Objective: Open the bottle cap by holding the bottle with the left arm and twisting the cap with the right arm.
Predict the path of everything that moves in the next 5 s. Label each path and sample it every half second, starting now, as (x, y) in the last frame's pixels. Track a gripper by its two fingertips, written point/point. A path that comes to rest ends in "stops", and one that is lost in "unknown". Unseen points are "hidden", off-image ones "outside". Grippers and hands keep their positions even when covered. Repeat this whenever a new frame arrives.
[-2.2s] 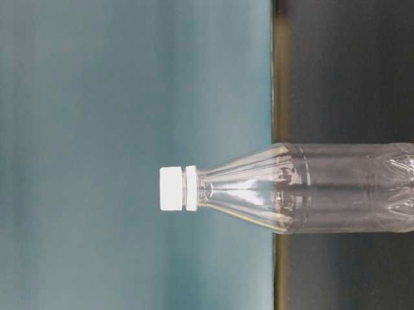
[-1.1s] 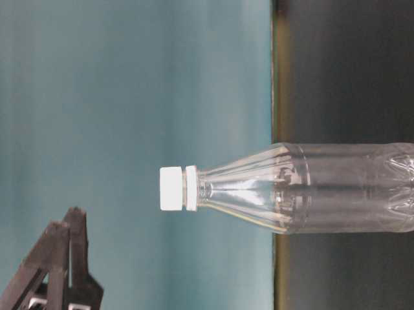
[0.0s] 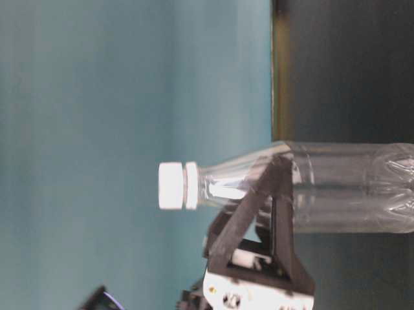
clear plastic bottle: (304, 187) (304, 176) (304, 195) stops
white bottle cap: (171, 186) (171, 165) (171, 196) (171, 196) (171, 196) (171, 196) (171, 196) (171, 196) (171, 194) (171, 192) (170, 191)
left gripper: outside outside outside outside (90, 42)/(132, 26) (111, 128)/(145, 89) (132, 214)/(158, 151) (161, 225)/(178, 169) (169, 213)/(181, 172) (169, 200)/(177, 180) (169, 186)/(172, 190)
right gripper: (282, 157)/(264, 160) (305, 142)/(274, 156) (386, 164)/(343, 172) (395, 166)/(349, 174) stops

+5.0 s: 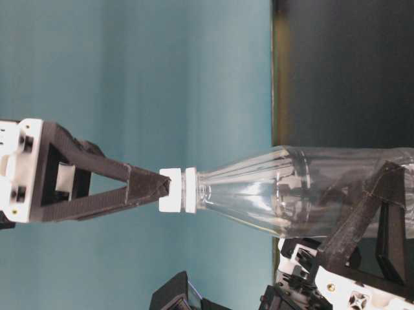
white bottle cap: (170, 191) (170, 200) (169, 203) (171, 193) (171, 193) (171, 194) (171, 194) (171, 194) (171, 195) (170, 196) (169, 201)
left gripper: (169, 186)/(172, 190) (171, 185)/(173, 207) (171, 189)/(173, 209) (179, 190)/(178, 216) (95, 194)/(118, 159) (108, 203)/(129, 151) (148, 213)/(160, 155) (177, 216)/(183, 164) (186, 211)/(190, 170) (187, 200)/(186, 184) (187, 191)/(181, 203)

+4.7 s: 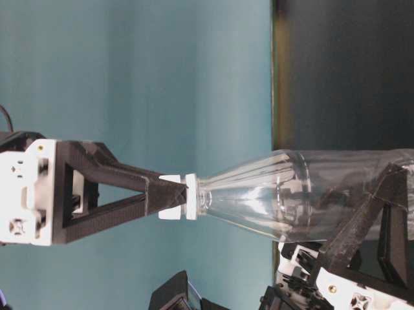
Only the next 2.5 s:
clear plastic bottle: (304, 196) (304, 198) (304, 198) (304, 200) (304, 202) (304, 205)
white bottle cap: (169, 197) (169, 203) (169, 203) (169, 204) stops
left gripper: (186, 194)/(184, 192) (188, 189)/(180, 211) (188, 189)/(180, 211) (164, 181)/(164, 198) (122, 168)/(136, 176) (88, 157)/(113, 158)
right gripper: (397, 165)/(351, 174) (396, 166)/(350, 176) (396, 165)/(350, 175) (401, 167)/(354, 178) (408, 170)/(361, 183) (413, 173)/(367, 187)

